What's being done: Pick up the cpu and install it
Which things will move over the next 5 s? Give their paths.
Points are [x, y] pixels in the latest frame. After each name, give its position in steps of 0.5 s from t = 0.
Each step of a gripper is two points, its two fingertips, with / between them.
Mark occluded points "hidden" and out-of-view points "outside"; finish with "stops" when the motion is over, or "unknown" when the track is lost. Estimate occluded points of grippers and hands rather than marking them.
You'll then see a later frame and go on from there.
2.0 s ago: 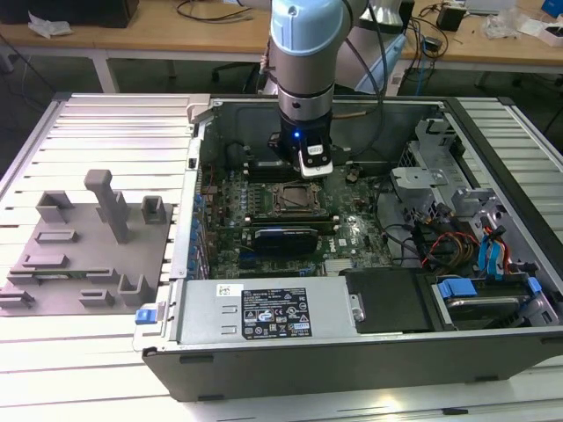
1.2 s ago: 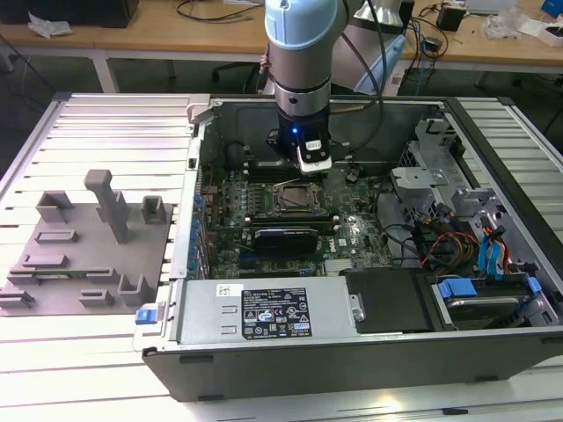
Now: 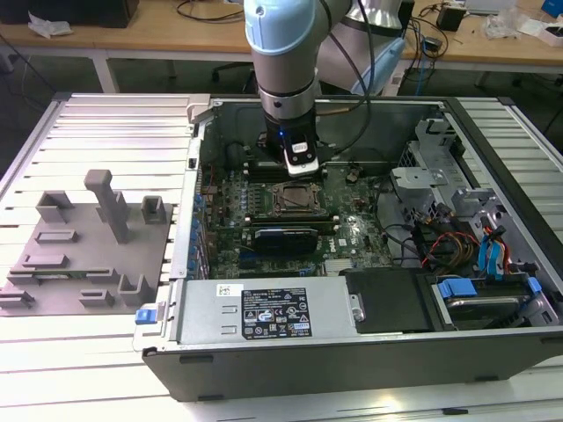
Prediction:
gripper: [297, 177]/[297, 177] [297, 179]/[296, 179] [297, 182]/[296, 182] [299, 183]/[298, 183] [306, 182]/[306, 182] [307, 178]/[307, 178] [308, 180]/[307, 180] [308, 185]/[307, 185] [307, 191]/[307, 191] [303, 195]/[303, 195] [299, 199]/[298, 199]

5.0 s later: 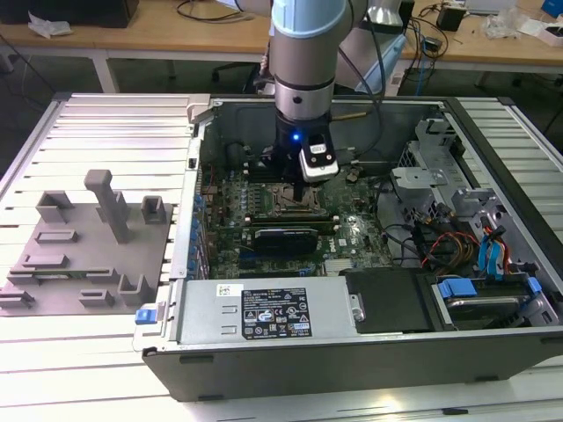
gripper: [299, 199]/[298, 199] [301, 191]/[300, 191] [301, 188]/[301, 188] [301, 188]/[301, 188] [301, 187]/[301, 187] [301, 187]/[301, 187] [302, 195]/[302, 195] [303, 199]/[303, 199] stops

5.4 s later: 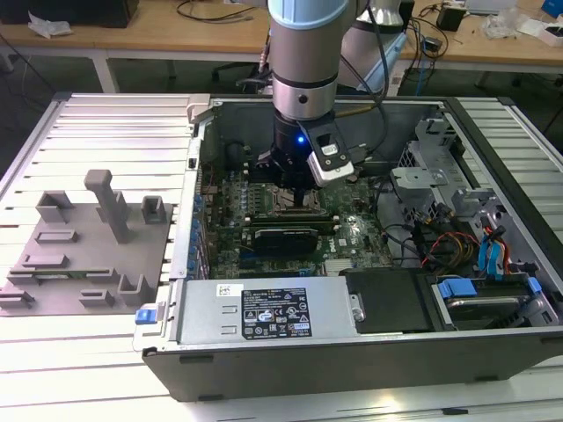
gripper: [299, 204]/[299, 204] [295, 206]/[294, 206] [293, 207]/[293, 207] [292, 207]/[291, 207] [292, 207]/[291, 207] [291, 207]/[291, 208] [289, 209]/[289, 209] [289, 210]/[288, 210] [287, 213]/[286, 213] [283, 214]/[283, 214] [279, 215]/[279, 214]

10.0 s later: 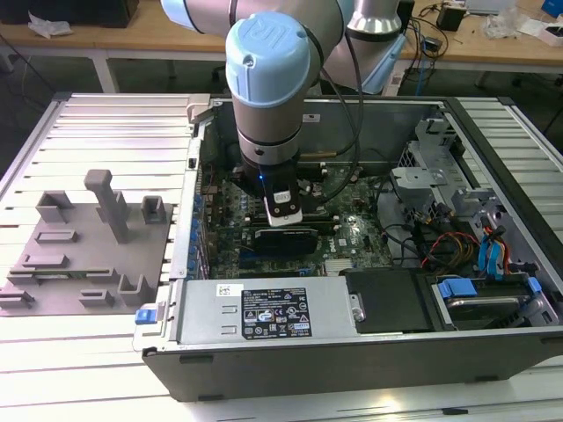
gripper: [273, 208]/[273, 208] [273, 208]/[273, 207] [276, 192]/[276, 192] [285, 195]/[284, 195] [287, 196]/[287, 196] [292, 197]/[292, 197] [291, 198]/[291, 198] [288, 204]/[288, 204] [288, 206]/[287, 206] [291, 208]/[291, 208] [286, 210]/[286, 210]

